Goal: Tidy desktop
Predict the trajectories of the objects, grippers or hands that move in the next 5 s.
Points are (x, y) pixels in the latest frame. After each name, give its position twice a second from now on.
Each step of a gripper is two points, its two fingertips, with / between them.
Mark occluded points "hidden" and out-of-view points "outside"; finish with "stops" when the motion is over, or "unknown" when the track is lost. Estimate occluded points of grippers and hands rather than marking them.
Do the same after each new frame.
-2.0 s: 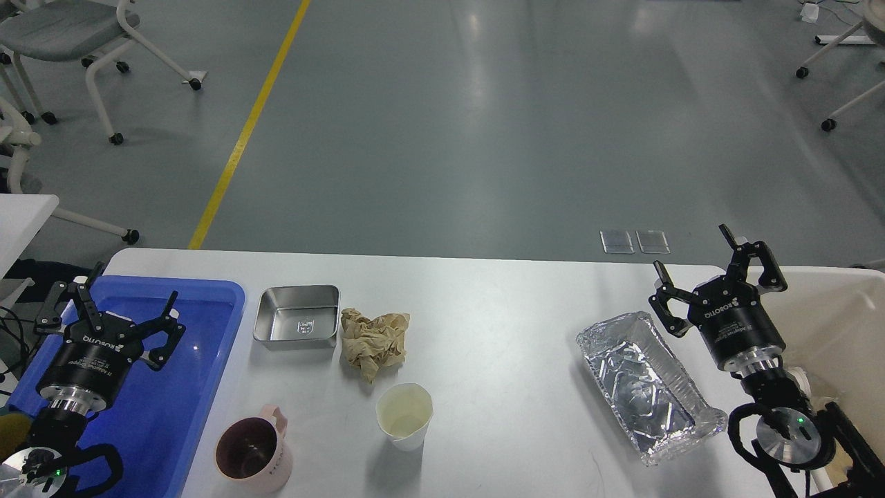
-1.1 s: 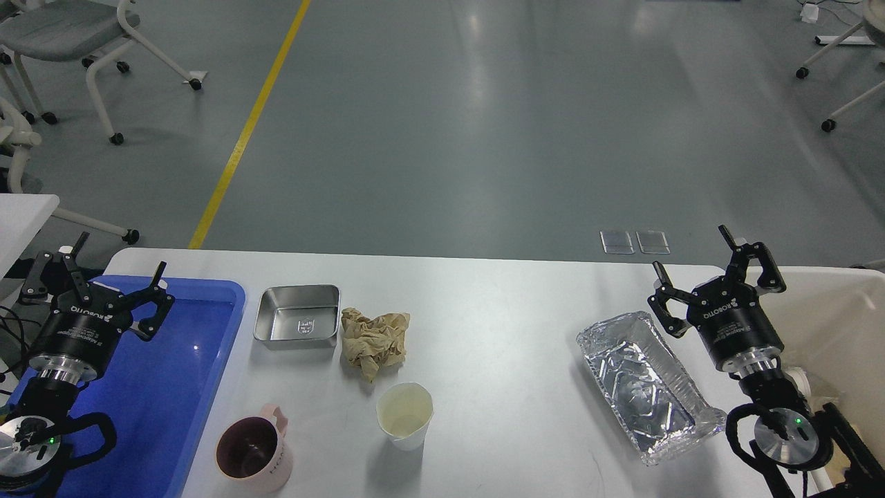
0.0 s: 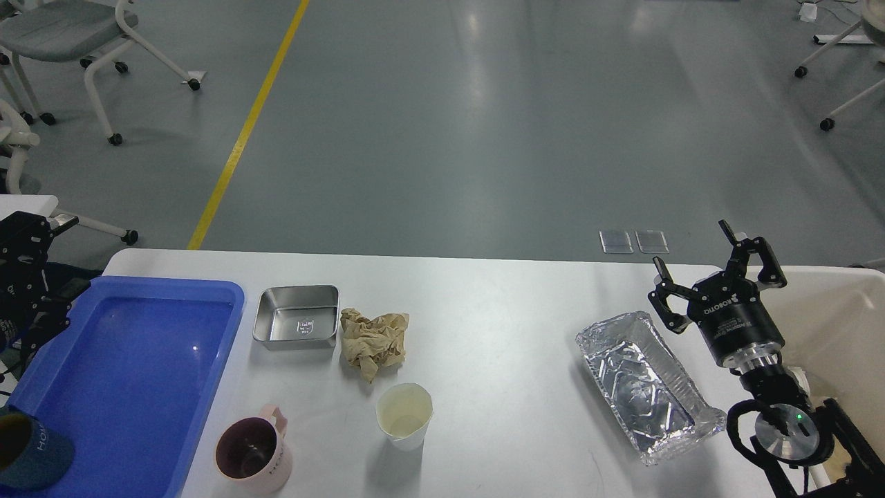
robot's left gripper: (73, 220)/(83, 279) (58, 246)/(46, 303) (55, 228)/(41, 275) (117, 303)/(91, 339) (169, 346)/(140, 378) (173, 367)/(137, 394) (198, 405)/(159, 427) (267, 431)/(230, 443) (270, 448)/(238, 457) (247, 463)/(241, 465) (246, 462)/(246, 462)
robot's right gripper: (718, 216)/(659, 250) (717, 221)/(659, 254) (715, 224)/(657, 258) (711, 225)/(654, 260) (708, 227)/(652, 262) (708, 230)/(652, 265) (708, 234)/(653, 269) (707, 236)/(652, 271) stops

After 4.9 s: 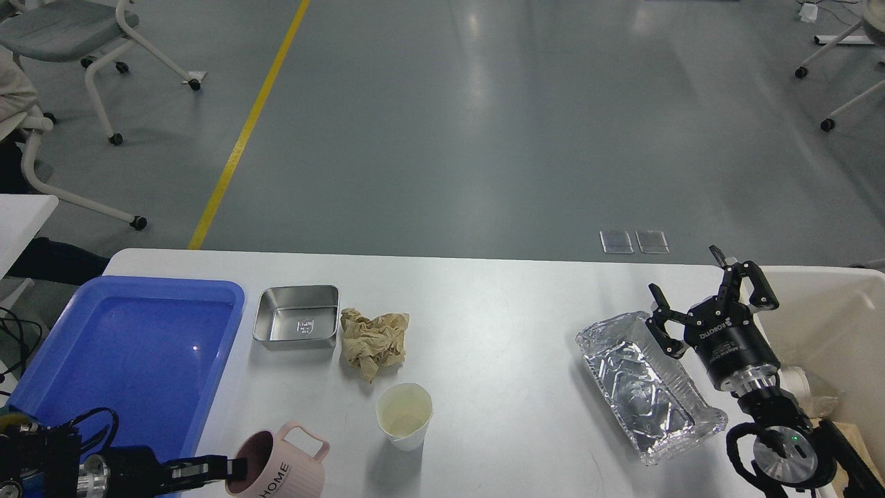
pink mug: (279, 466) (195, 437) (110, 405) (77, 425) (100, 432) (113, 435) (126, 438) stops
robot's left gripper: (246, 463)/(246, 463) (196, 429)/(196, 429) (63, 391)/(63, 391) (32, 420)/(32, 420) (58, 430)/(58, 430) (84, 431)/(80, 432) (115, 421)/(63, 432) (103, 323)/(51, 328) (154, 274)/(111, 283) (162, 334)/(120, 347) (169, 324)/(128, 339)

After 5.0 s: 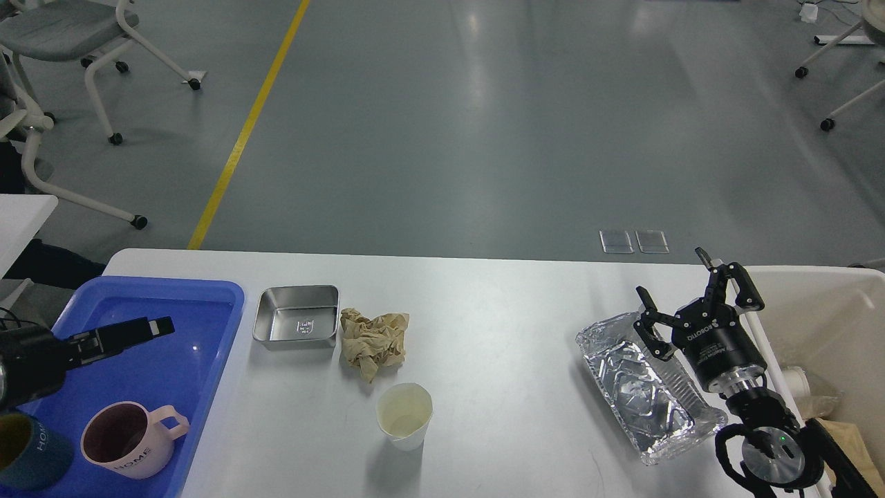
small steel tray: (297, 317) (297, 317) (297, 317) (297, 317) (297, 317) (291, 322) (301, 313) (238, 278) (156, 294) (111, 326) (132, 331)
robot's left gripper: (173, 320)/(132, 335) (226, 323)/(187, 336) (252, 315)/(218, 327) (249, 310)/(220, 321) (265, 319)/(241, 326) (260, 332)/(250, 335) (266, 316)/(266, 316) (204, 279)/(204, 279) (68, 294)/(67, 295) (73, 337)/(72, 337) (86, 339)/(83, 340)

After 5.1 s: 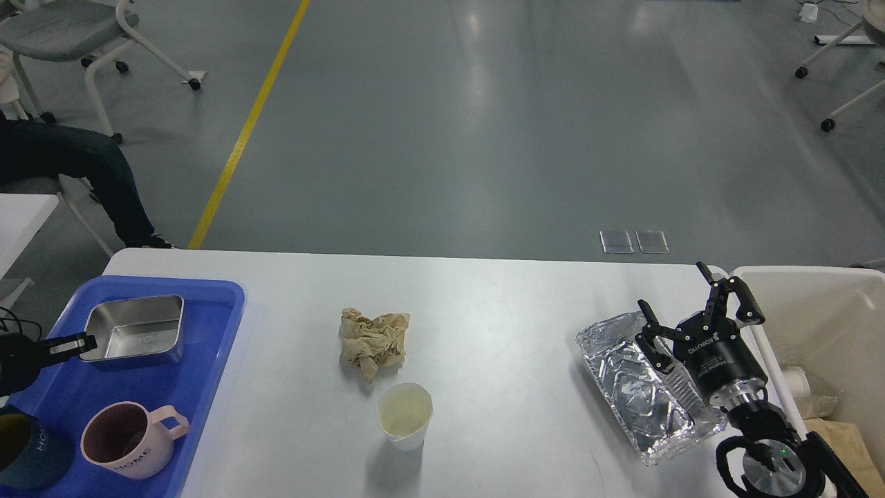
robot's left gripper: (96, 337)/(80, 342) (122, 326)/(79, 338) (76, 186)/(67, 228) (132, 165)/(154, 211) (169, 190)/(214, 232) (201, 247)/(243, 286) (194, 256)/(236, 293) (195, 260)/(237, 297) (199, 268)/(240, 305) (200, 270)/(241, 306) (199, 278)/(240, 314)
robot's right gripper: (696, 258)/(643, 293) (696, 257)/(643, 291) (697, 252)/(644, 287) (707, 250)/(655, 287) (694, 222)/(656, 268) (674, 225)/(680, 267) (680, 277)/(716, 289) (746, 391)/(792, 351) (752, 385)/(795, 337) (769, 385)/(822, 348) (748, 386)/(804, 386)

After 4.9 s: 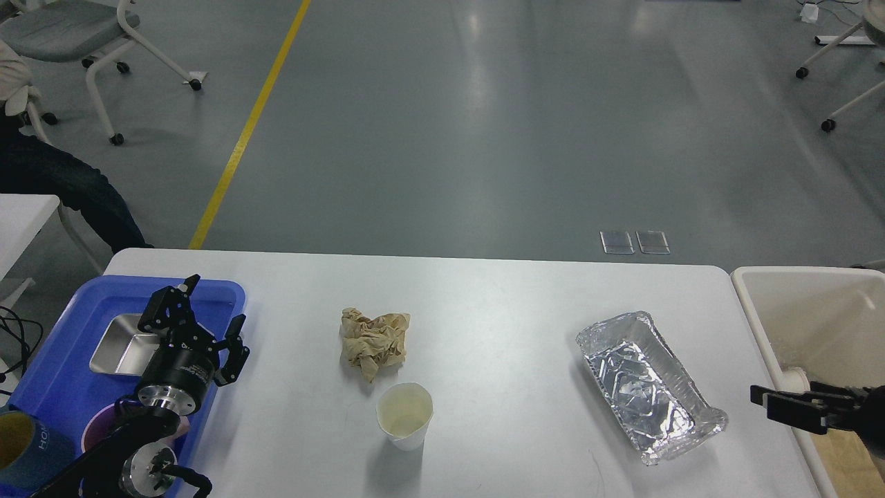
aluminium foil tray: (647, 386) (647, 386) (647, 386) (647, 386) (647, 386) (643, 390) (640, 403) (693, 405) (673, 399) (610, 375) (547, 350)
robot's left gripper: (199, 277)/(240, 313) (205, 285)/(245, 322) (219, 294)/(256, 332) (220, 297)/(257, 334) (217, 307)/(253, 345) (216, 308)/(253, 345) (217, 306)/(254, 344) (220, 302)/(257, 340) (217, 300)/(254, 337) stops
robot's right gripper: (746, 386)/(801, 379) (718, 429)/(764, 464) (696, 419)/(734, 460) (685, 413)/(719, 455) (663, 413)/(683, 436) (665, 422)/(665, 422) (681, 408)/(681, 408) (782, 383)/(782, 383) (703, 363)/(703, 363) (628, 352)/(628, 352) (580, 312)/(580, 312)

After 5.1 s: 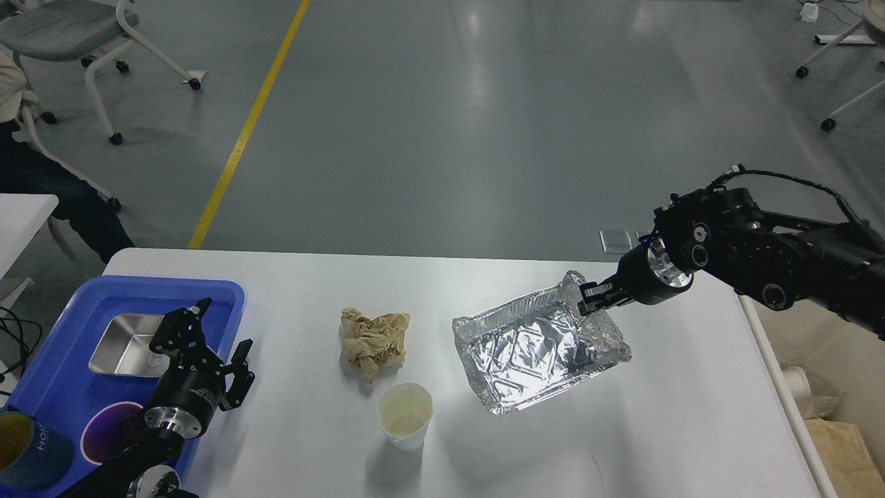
aluminium foil tray: (539, 347) (510, 343) (509, 343) (505, 340) (503, 336) (500, 336) stops
white paper cup: (405, 416) (405, 416) (405, 416) (405, 416) (405, 416) (405, 416) (405, 416) (406, 421) (410, 446) (415, 443) (413, 440)
robot's left gripper: (210, 300)/(247, 338) (236, 281)/(260, 323) (170, 296)/(168, 343) (150, 358)/(124, 400) (106, 394)/(59, 420) (219, 355)/(182, 370) (338, 379)/(302, 387) (393, 404)/(365, 405) (392, 426)/(386, 426) (394, 432)/(394, 432) (333, 417)/(333, 417)
robot's right gripper: (574, 309)/(574, 309) (549, 302)/(549, 302) (547, 303)/(547, 303) (543, 300)/(543, 300) (543, 297)/(543, 297) (539, 295)/(539, 295) stops

